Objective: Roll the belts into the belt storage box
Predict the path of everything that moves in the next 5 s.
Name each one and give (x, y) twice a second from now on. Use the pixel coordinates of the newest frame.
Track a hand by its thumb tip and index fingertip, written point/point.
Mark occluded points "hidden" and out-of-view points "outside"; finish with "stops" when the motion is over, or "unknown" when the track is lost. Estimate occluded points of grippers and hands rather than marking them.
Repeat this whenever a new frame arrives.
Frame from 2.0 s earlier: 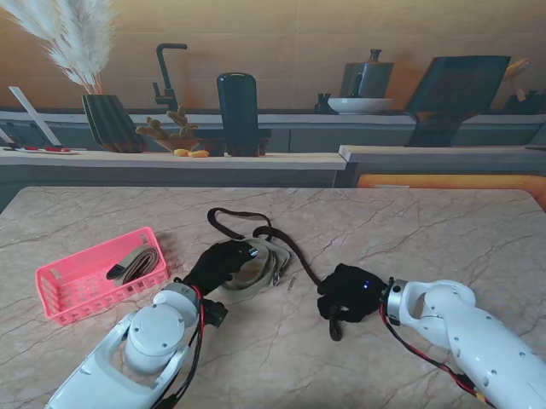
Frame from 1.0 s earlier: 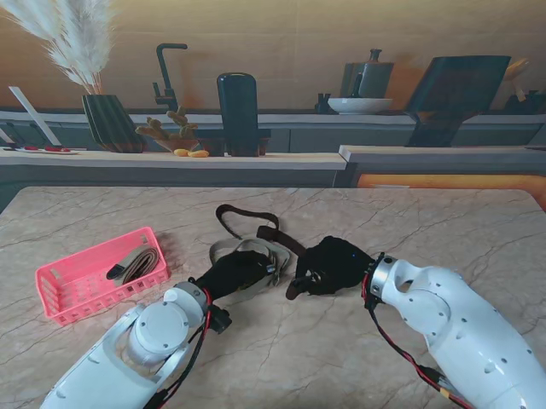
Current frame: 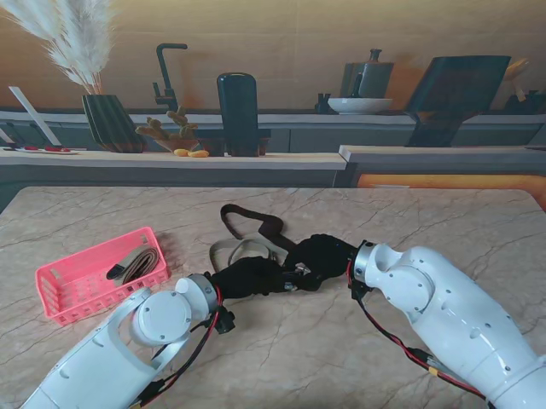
left hand: (292, 287)/(288, 274) (292, 286)/(286, 272) (295, 275)/(286, 262) (294, 277)/(287, 263) (291, 271)/(284, 258) (289, 269)/(282, 256) (287, 267)/(279, 255) (288, 267)/(280, 256) (294, 270)/(285, 257) (297, 271)/(288, 257) (299, 267)/(288, 254)
right hand: (297, 276)/(287, 266) (297, 276)/(287, 266) (298, 263)/(290, 252) (300, 243)/(299, 222) (308, 254)/(311, 226) (313, 259)/(323, 236) (315, 284)/(310, 238) (311, 259)/(304, 239) (309, 245)/(298, 233) (310, 237)/(300, 228) (305, 245)/(297, 231)

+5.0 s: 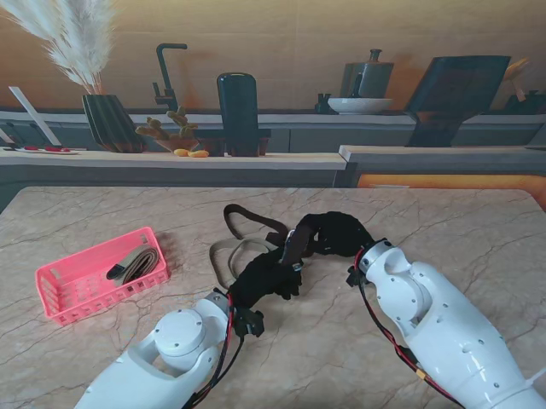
dark brown belt: (271, 234) (270, 232) (269, 232) (268, 231) (267, 231) (265, 232) (265, 232) (268, 229) (272, 220) (281, 213) (291, 206)
left hand: (299, 267)/(288, 254) (297, 261)/(285, 247) (297, 259)/(284, 245) (297, 260)/(284, 245) (298, 260)/(283, 245) (300, 263)/(286, 248) (300, 264)/(286, 249) (294, 261)/(283, 245) (277, 242)/(272, 223) (289, 225)/(284, 195) (301, 212)/(292, 183)
right hand: (305, 245)/(297, 231) (306, 243)/(306, 217) (301, 244)/(301, 217) (293, 246)/(291, 223) (287, 247)/(282, 228) (284, 249)/(280, 230) (284, 246)/(280, 229) (291, 233)/(290, 215) (296, 214)/(296, 195) (299, 196)/(298, 176) (300, 179)/(300, 159)

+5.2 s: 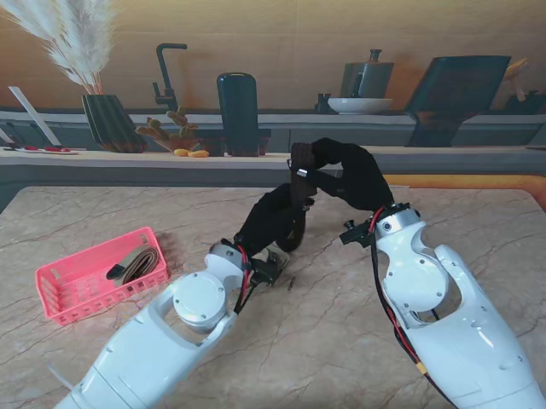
dark brown belt: (295, 203) (299, 223) (294, 236) (291, 244) (287, 247) stops
left hand: (307, 207)/(294, 185) (313, 219)/(299, 200) (309, 224)/(297, 211) (305, 229)/(297, 222) (303, 232)/(289, 220) (304, 235)/(290, 221) (303, 237)/(289, 222) (305, 237)/(291, 222) (299, 235)/(300, 228) (289, 231)/(304, 230) (274, 220)/(286, 215)
right hand: (300, 172)/(301, 153) (300, 174)/(301, 156) (294, 187)/(296, 171) (292, 198)/(294, 183) (291, 205)/(292, 190) (294, 215)/(294, 198) (302, 227)/(303, 209) (300, 217)/(302, 199) (298, 214)/(300, 197) (297, 216)/(296, 199) (296, 238)/(286, 218)

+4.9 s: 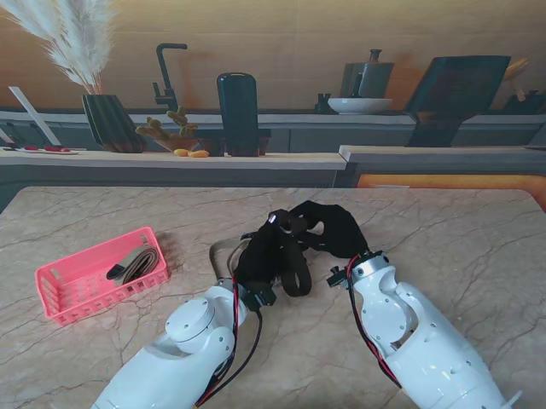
dark brown belt: (287, 250) (287, 252) (282, 255) (281, 258) (281, 262) (281, 263) (280, 262) (279, 260) (278, 258) (279, 257) (282, 245)
left hand: (272, 218)/(286, 215) (284, 228)/(286, 219) (294, 241)/(292, 221) (299, 253)/(293, 232) (301, 269)/(297, 244) (300, 274)/(299, 248) (300, 272)/(298, 241) (298, 268)/(298, 224) (296, 265)/(299, 214) (295, 264)/(299, 216) (298, 255)/(292, 222)
right hand: (296, 236)/(286, 216) (298, 248)/(288, 223) (298, 256)/(290, 228) (305, 256)/(291, 222) (312, 257)/(295, 225) (311, 258)/(298, 234) (307, 253)/(296, 233) (304, 257)/(300, 230) (298, 258)/(299, 229) (294, 253)/(295, 232) (296, 238)/(298, 219)

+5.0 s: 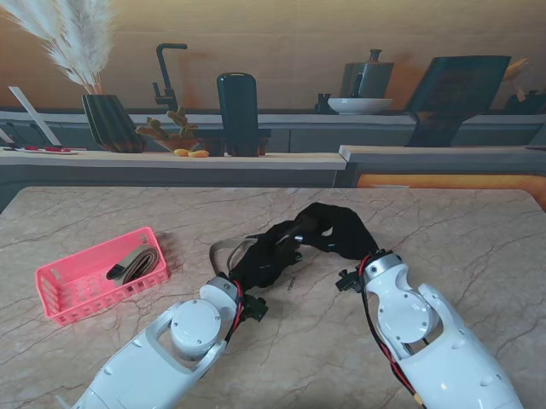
dark brown belt: (282, 245) (282, 232) (281, 228) (281, 225) (280, 223) (279, 230) (279, 232) (275, 237) (271, 240) stops
left hand: (298, 255)/(292, 222) (296, 251)/(288, 228) (294, 248)/(288, 228) (294, 247)/(287, 228) (295, 246)/(287, 228) (296, 244)/(286, 228) (296, 245)/(286, 230) (289, 234)/(278, 226) (280, 233)/(271, 227) (276, 234)/(266, 227) (283, 243)/(270, 228)
right hand: (296, 238)/(298, 219) (296, 219)/(294, 201) (295, 210)/(291, 191) (294, 206)/(290, 186) (293, 203)/(289, 183) (290, 210)/(285, 191) (289, 213)/(283, 194) (288, 225)/(277, 205) (286, 237)/(273, 213) (283, 247)/(272, 220) (284, 253)/(274, 224)

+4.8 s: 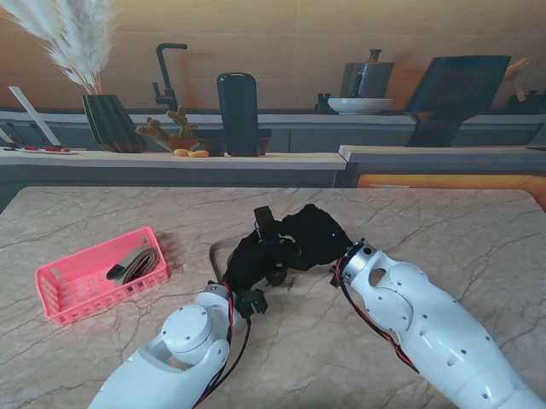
dark brown belt: (268, 243) (271, 244) (275, 245) (275, 239) (273, 229) (271, 218) (275, 214) (283, 213) (287, 221) (288, 231) (288, 239)
left hand: (281, 241)/(267, 228) (288, 248)/(276, 227) (295, 254)/(284, 226) (294, 251)/(285, 221) (289, 243)/(281, 214) (283, 234)/(277, 207) (285, 227)/(276, 199) (292, 220)/(276, 189) (297, 226)/(283, 204) (294, 234)/(284, 214) (294, 239)/(283, 222)
right hand: (282, 254)/(272, 226) (287, 252)/(278, 221) (292, 250)/(284, 217) (293, 238)/(288, 207) (293, 220)/(289, 193) (293, 202)/(291, 178) (293, 190)/(291, 166) (292, 181)/(290, 156) (297, 182)/(294, 157) (302, 186)/(299, 161) (298, 193)/(295, 170)

